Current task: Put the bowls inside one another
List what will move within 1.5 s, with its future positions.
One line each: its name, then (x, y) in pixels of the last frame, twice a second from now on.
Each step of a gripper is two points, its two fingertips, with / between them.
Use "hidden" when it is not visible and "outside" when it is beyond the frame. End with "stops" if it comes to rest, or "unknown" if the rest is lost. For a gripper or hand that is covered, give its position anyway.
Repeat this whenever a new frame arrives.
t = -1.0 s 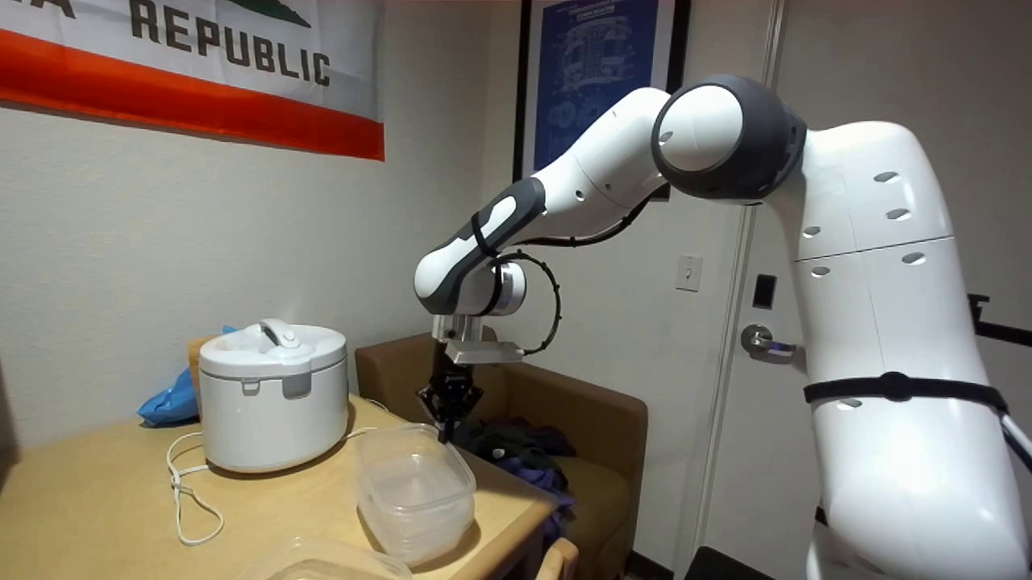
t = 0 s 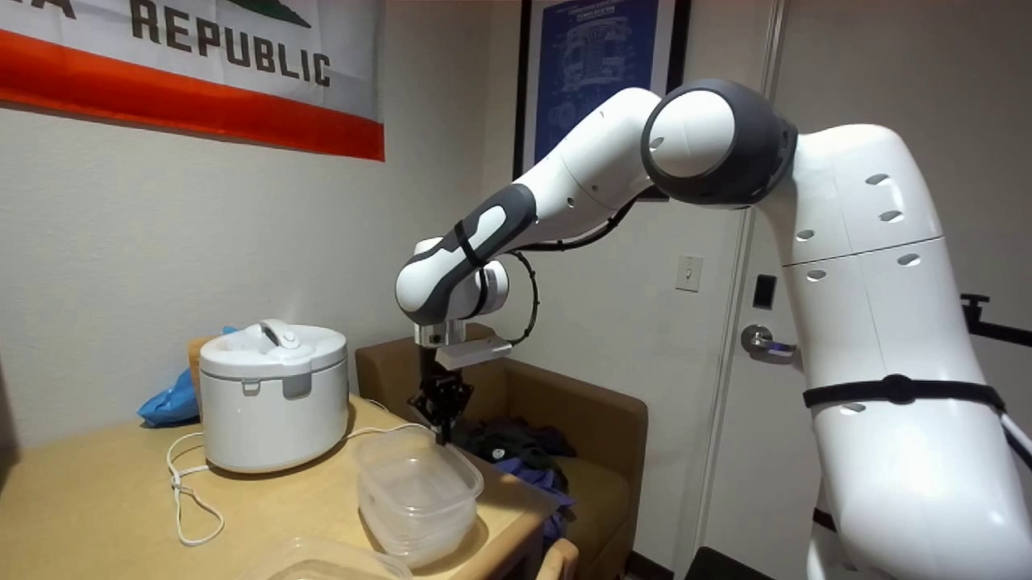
clear plastic bowl: (419, 490) (421, 494) (423, 506) (423, 511)
gripper: (445, 441)/(442, 443) (450, 444)/(447, 445) (454, 456)/(445, 459) (457, 447)/(424, 459)

